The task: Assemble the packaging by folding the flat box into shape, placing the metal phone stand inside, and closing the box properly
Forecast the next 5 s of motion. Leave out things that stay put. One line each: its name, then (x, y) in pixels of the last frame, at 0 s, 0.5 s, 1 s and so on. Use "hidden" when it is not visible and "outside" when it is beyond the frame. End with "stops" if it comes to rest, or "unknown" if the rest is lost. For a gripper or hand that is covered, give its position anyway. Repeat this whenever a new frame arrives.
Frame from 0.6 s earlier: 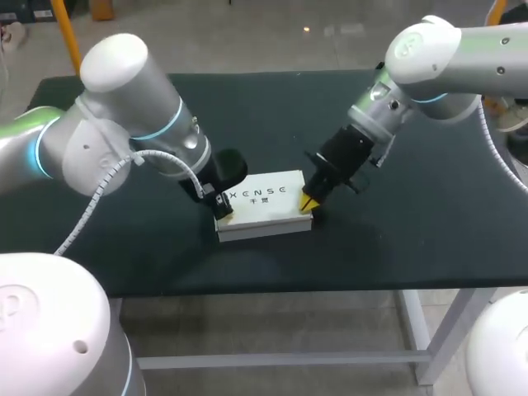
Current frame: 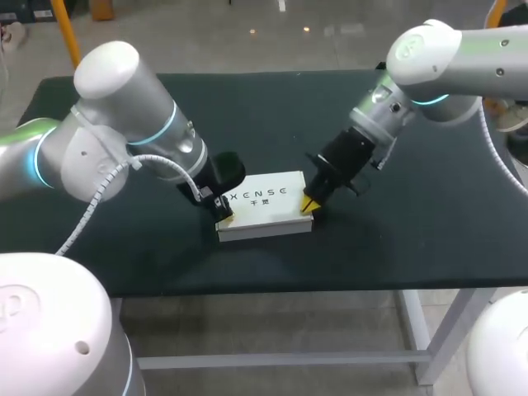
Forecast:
white cardboard box: (262, 205) (262, 205) (262, 205) (262, 205) (262, 205) (262, 205) (262, 205) (262, 205) (262, 205) (261, 202) (260, 193)
robot's left gripper: (228, 215) (229, 214) (229, 214) (229, 215) (237, 213) (243, 226) (257, 232) (274, 248) (274, 247) (269, 236) (269, 222)
robot's right gripper: (308, 209) (307, 206) (310, 209) (309, 212) (315, 183) (334, 165) (342, 160) (363, 158) (369, 157) (370, 156) (377, 149)

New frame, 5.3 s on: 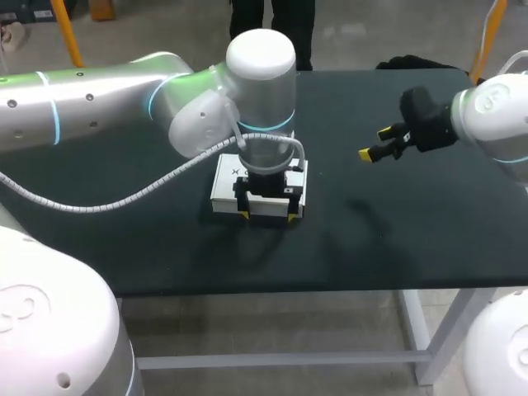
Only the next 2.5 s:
white cardboard box: (259, 185) (259, 171) (255, 153) (250, 135) (246, 119) (245, 114)
robot's left gripper: (268, 212) (269, 197) (262, 176) (254, 154) (249, 139) (247, 130)

